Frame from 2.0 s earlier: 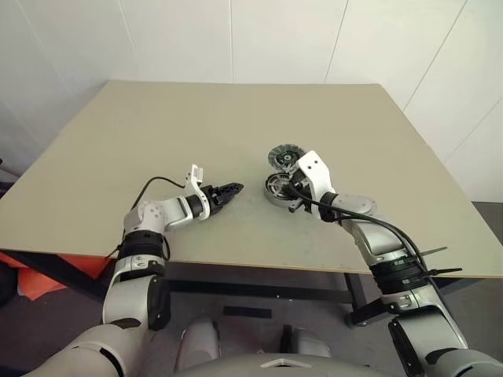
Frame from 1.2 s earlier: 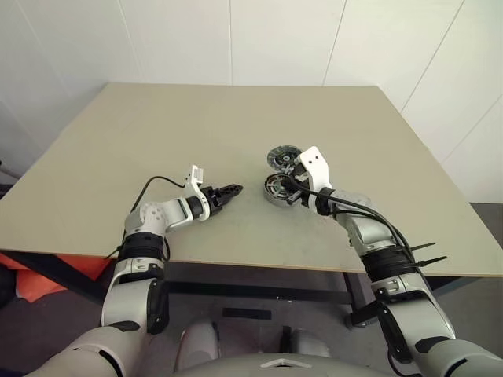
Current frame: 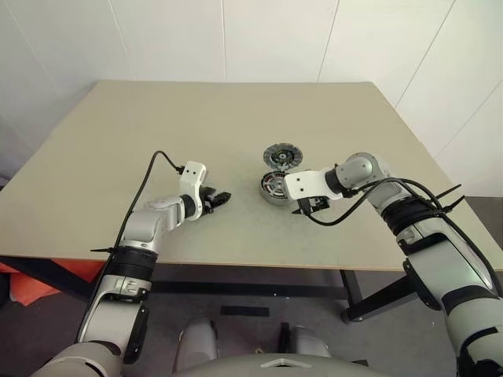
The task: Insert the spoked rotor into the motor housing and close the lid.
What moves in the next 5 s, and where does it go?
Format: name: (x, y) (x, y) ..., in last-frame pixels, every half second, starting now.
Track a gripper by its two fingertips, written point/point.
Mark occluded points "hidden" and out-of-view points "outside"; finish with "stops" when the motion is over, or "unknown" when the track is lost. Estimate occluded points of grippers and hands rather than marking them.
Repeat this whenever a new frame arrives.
spoked rotor: (276, 185) (277, 180) (277, 176) (272, 169) (268, 172) (269, 172) (269, 171) hidden hidden hidden hidden
left gripper: (231, 195)/(226, 197) (229, 195)/(224, 198) (227, 195)/(222, 198) (227, 193)/(223, 196) (228, 193)/(223, 196) (226, 183)/(219, 184) (220, 144)/(204, 135) (221, 157)/(206, 149) (220, 160)/(205, 153) stops
right gripper: (287, 191)/(288, 185) (287, 188)/(289, 182) (285, 185)/(287, 179) (273, 181)/(277, 174) (271, 170)/(275, 165) (301, 143)/(307, 139) (305, 170)/(310, 165) (272, 170)/(276, 163) (268, 168)/(274, 160) (268, 157)/(280, 151) (258, 169)/(277, 159)

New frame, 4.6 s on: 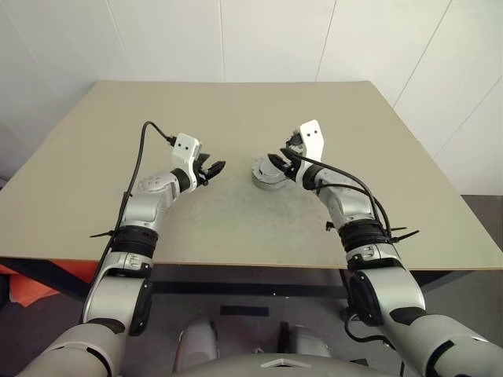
grey motor housing with hinged lid: (270, 173) (270, 174) (271, 174) (272, 174) (273, 175) (274, 175) (278, 176) (279, 176) stops
left gripper: (226, 162)/(211, 155) (222, 162)/(207, 155) (220, 163)/(205, 156) (219, 165)/(204, 159) (220, 165)/(204, 158) (227, 163)/(211, 157) (256, 157)/(243, 156) (267, 170)/(262, 174) (262, 174)/(258, 178) (265, 172)/(261, 176) (267, 170)/(262, 174)
right gripper: (268, 155)/(281, 149) (258, 169)/(276, 158) (259, 168)/(276, 158) (260, 169)/(278, 159) (261, 171)/(278, 160) (262, 173)/(279, 160) (266, 174)/(281, 160) (267, 174)/(282, 161) stops

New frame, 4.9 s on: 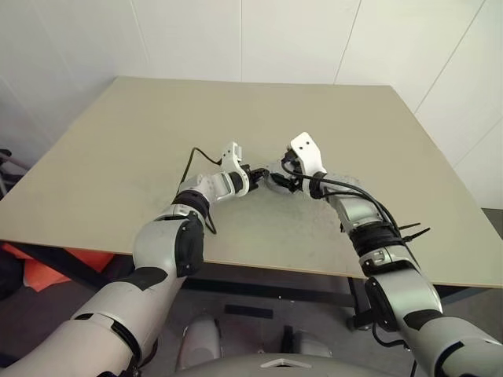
grey motor housing with hinged lid: (282, 177) (283, 177) (282, 176) (282, 176) (277, 174) (275, 174) (260, 176) (244, 178) stops
left gripper: (268, 171)/(263, 175) (264, 167)/(259, 171) (235, 170)/(230, 174) (234, 173)/(229, 177) (230, 170)/(226, 175) (219, 165)/(215, 170) (216, 164)/(211, 169) (214, 163)/(209, 169) (204, 163)/(199, 168) (218, 169)/(212, 174) (221, 169)/(215, 174)
right gripper: (270, 174)/(285, 161) (272, 175)/(287, 161) (273, 182)/(296, 163) (299, 148)/(322, 143) (303, 167)/(311, 165) (293, 174)/(299, 169) (278, 178)/(285, 173) (263, 181)/(270, 177) (301, 157)/(309, 152) (251, 173)/(270, 157) (244, 177)/(261, 160)

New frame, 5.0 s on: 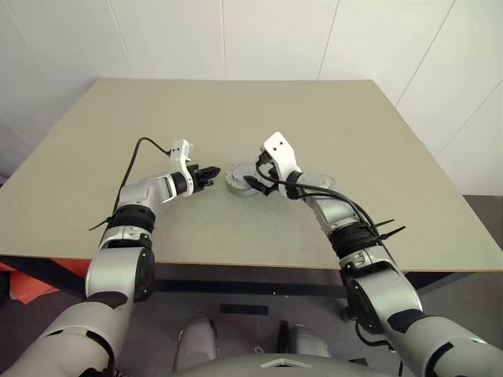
left gripper: (221, 169)/(215, 174) (219, 170)/(215, 175) (221, 172)/(216, 177) (222, 174)/(217, 179) (222, 175)/(217, 180) (222, 175)/(217, 180) (222, 175)/(217, 180) (222, 175)/(217, 180) (223, 175)/(218, 180) (227, 176)/(221, 181) (240, 169)/(235, 174)
right gripper: (244, 177)/(261, 160) (227, 183)/(248, 163) (227, 181)/(248, 162) (228, 178)/(248, 161) (229, 179)/(248, 161) (232, 179)/(250, 163) (234, 178)/(250, 164) stops

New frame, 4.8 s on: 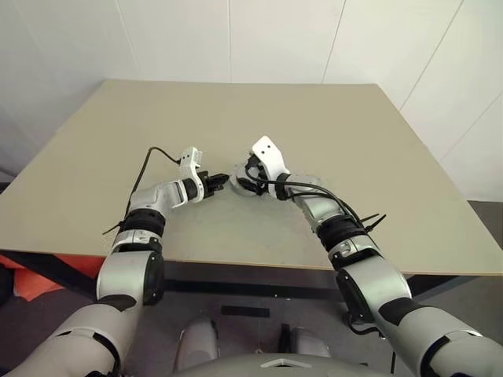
grey motor housing with hinged lid: (248, 179) (248, 179) (250, 179) (251, 179) (255, 179) (251, 180) (250, 180) (250, 180) (249, 178) (253, 172) (255, 164)
left gripper: (229, 177)/(224, 181) (255, 156)/(251, 162) (248, 163)/(244, 168) (250, 166)/(245, 172) (258, 170)/(252, 175) (250, 169)/(245, 174) (246, 168)/(241, 173) (244, 167)/(239, 173) (237, 168)/(232, 174) (232, 180)/(228, 185) (233, 183)/(228, 188)
right gripper: (237, 178)/(251, 164) (237, 179)/(251, 164) (238, 179)/(251, 164) (241, 180)/(255, 163) (253, 183)/(269, 164) (286, 173)/(306, 156) (281, 170)/(300, 167) (266, 169)/(281, 183) (238, 175)/(254, 191) (239, 170)/(252, 185) (248, 165)/(256, 176)

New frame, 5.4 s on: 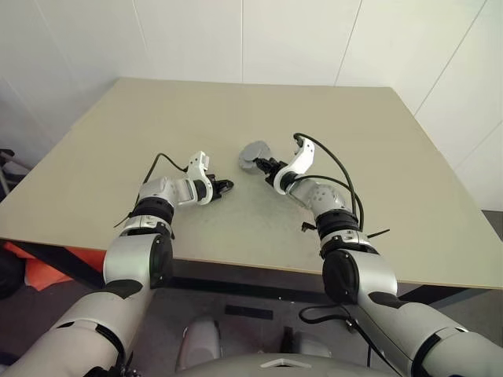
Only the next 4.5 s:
grey motor housing with hinged lid: (255, 157) (256, 158) (243, 138) (228, 142) (216, 142) (213, 145) (213, 150) (214, 156) (192, 161) (167, 167)
left gripper: (233, 183)/(229, 188) (230, 180)/(226, 185) (192, 173)/(188, 178) (180, 146)/(180, 162) (191, 137)/(193, 156) (207, 130)/(203, 154) (210, 135)/(206, 157) (211, 142)/(206, 161) (189, 148)/(185, 165) (163, 156)/(161, 170)
right gripper: (255, 160)/(259, 168) (258, 158)/(261, 168) (250, 140)/(253, 150) (237, 144)/(240, 155) (227, 144)/(230, 156) (224, 147)/(227, 158) (227, 145)/(234, 157) (232, 141)/(243, 155) (238, 143)/(251, 157) (240, 146)/(254, 161)

